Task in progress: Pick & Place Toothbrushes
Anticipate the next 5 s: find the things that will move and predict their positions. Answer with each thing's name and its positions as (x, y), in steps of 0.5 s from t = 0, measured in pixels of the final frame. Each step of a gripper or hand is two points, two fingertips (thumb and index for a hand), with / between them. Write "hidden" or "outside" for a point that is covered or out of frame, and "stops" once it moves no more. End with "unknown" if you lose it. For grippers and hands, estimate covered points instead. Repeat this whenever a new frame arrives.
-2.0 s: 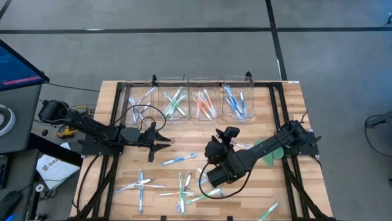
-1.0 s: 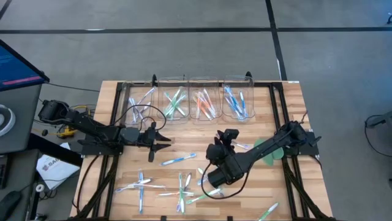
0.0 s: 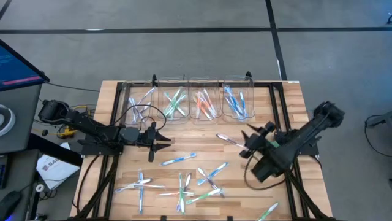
robot's left gripper: (171, 141)/(171, 145) (171, 141)/(171, 145) (171, 141)/(171, 145) (172, 134)/(172, 138) (172, 134)/(172, 137) (171, 149)/(170, 153) (171, 157)/(171, 161) (171, 158)/(171, 162) stops
robot's right gripper: (241, 130)/(246, 125) (239, 148)/(242, 141) (230, 156)/(231, 148) (228, 156)/(230, 149) (231, 165)/(232, 157) (230, 163)/(231, 156) (229, 160)/(230, 153) (230, 167)/(231, 159) stops

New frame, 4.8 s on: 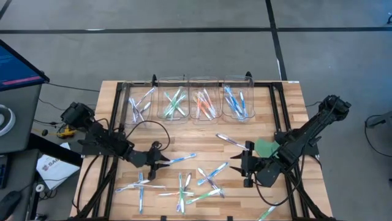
blue toothbrush: (179, 159) (179, 159) (181, 159) (181, 159) (182, 160) (185, 162) (195, 171) (199, 172) (204, 172) (221, 164) (228, 141)
robot's left gripper: (170, 162)/(169, 166) (170, 161)/(170, 165) (169, 159)/(170, 162) (169, 160)/(170, 161) (171, 161)/(171, 161) (171, 163)/(171, 164) (182, 173)/(182, 174) (187, 171)/(187, 171) (187, 171)/(187, 173) (188, 169)/(187, 177) (188, 168)/(187, 178)
robot's right gripper: (230, 167)/(231, 159) (230, 167)/(231, 159) (230, 167)/(231, 159) (230, 167)/(231, 159) (230, 167)/(231, 159) (223, 168)/(224, 161) (202, 175)/(202, 167) (201, 180)/(201, 172) (201, 177)/(201, 176) (208, 168)/(208, 168) (237, 139)/(237, 139)

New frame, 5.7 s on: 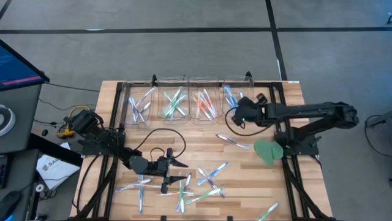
blue toothbrush: (235, 102) (231, 100) (229, 102) stops
robot's right gripper: (243, 103)/(243, 103) (240, 107)/(242, 106) (234, 107)/(243, 102) (223, 99)/(233, 92) (220, 98)/(230, 90) (220, 117)/(225, 104) (204, 148)/(206, 132) (200, 165)/(202, 147) (220, 146)/(232, 134) (220, 146)/(232, 134) (235, 149)/(246, 133)

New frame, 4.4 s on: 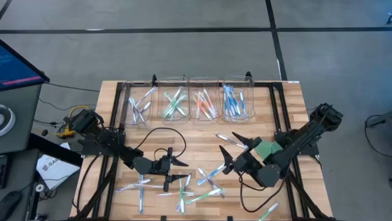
blue toothbrush: (141, 193) (141, 193) (141, 193) (141, 193) (141, 193) (141, 193) (141, 193) (141, 193) (141, 193) (141, 193) (143, 175)
purple toothbrush: (134, 185) (134, 185) (134, 185) (134, 185) (134, 185) (134, 185) (134, 185) (134, 185) (134, 185) (134, 185) (138, 171)
robot's left gripper: (189, 167)/(188, 176) (188, 167)/(188, 176) (188, 167)/(188, 176) (189, 166)/(188, 175) (189, 166)/(188, 175) (189, 166)/(188, 175) (182, 183)/(179, 191) (171, 185)/(168, 194) (167, 186)/(165, 193) (164, 183)/(163, 186) (167, 177)/(166, 177)
robot's right gripper: (220, 146)/(232, 133) (230, 151)/(242, 136) (249, 142)/(257, 128) (250, 143)/(257, 129) (249, 144)/(257, 130) (249, 143)/(257, 129) (248, 145)/(256, 130) (248, 145)/(256, 130) (247, 147)/(255, 132) (247, 147)/(255, 132) (247, 151)/(253, 135)

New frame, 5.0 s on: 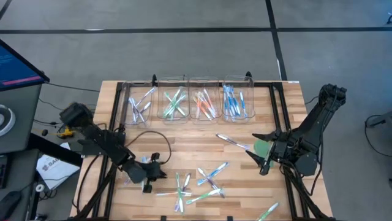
orange and white toothbrush: hidden hidden (174, 187) (178, 187) (182, 184) (183, 183) (183, 183) (183, 182) (196, 175) (216, 164) (216, 157)
hand on the left: outside outside outside outside outside outside outside outside (363, 184)/(358, 187) outside (308, 7)/(303, 11)
robot's left gripper: (167, 177)/(166, 177) (172, 173)/(172, 173) (178, 190)/(178, 191) (183, 191)/(182, 192) (187, 188)/(186, 188) (190, 184)/(190, 184) (191, 184)/(191, 184) (192, 183)/(191, 186) (192, 182)/(188, 193) (189, 180)/(185, 193) (188, 181)/(183, 193)
robot's right gripper: (247, 151)/(253, 135) (236, 154)/(241, 138) (214, 174)/(215, 155) (193, 189)/(195, 171) (182, 197)/(184, 179) (179, 189)/(181, 172) (175, 184)/(177, 171) (177, 179)/(177, 178) (193, 173)/(194, 173) (216, 156)/(217, 156) (213, 154)/(214, 154)

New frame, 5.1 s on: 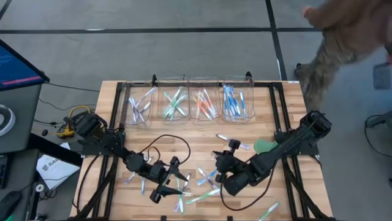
orange and white toothbrush: (215, 155) (221, 168) (216, 165) (218, 171) (213, 131) (208, 103) (203, 97) stops
hand on the left: (308, 7)/(303, 11) (280, 12)/(275, 15) outside outside outside outside outside outside outside outside outside
robot's left gripper: (188, 182)/(182, 194) (190, 183)/(183, 195) (187, 183)/(183, 196) (190, 185)/(187, 196) (188, 154)/(188, 164) (162, 115)/(163, 124) (164, 117)/(166, 126) (168, 122)/(170, 131) (168, 125)/(169, 134) (166, 131)/(168, 138) (167, 130)/(169, 137)
robot's right gripper: (213, 153)/(213, 152) (217, 164)/(217, 164) (212, 162)/(212, 161) (214, 168)/(214, 167) (213, 139)/(214, 138) (205, 97)/(206, 97) (201, 93)/(202, 92) (203, 96)/(205, 92) (212, 112)/(213, 106) (240, 137)/(239, 131) (240, 151)/(239, 146)

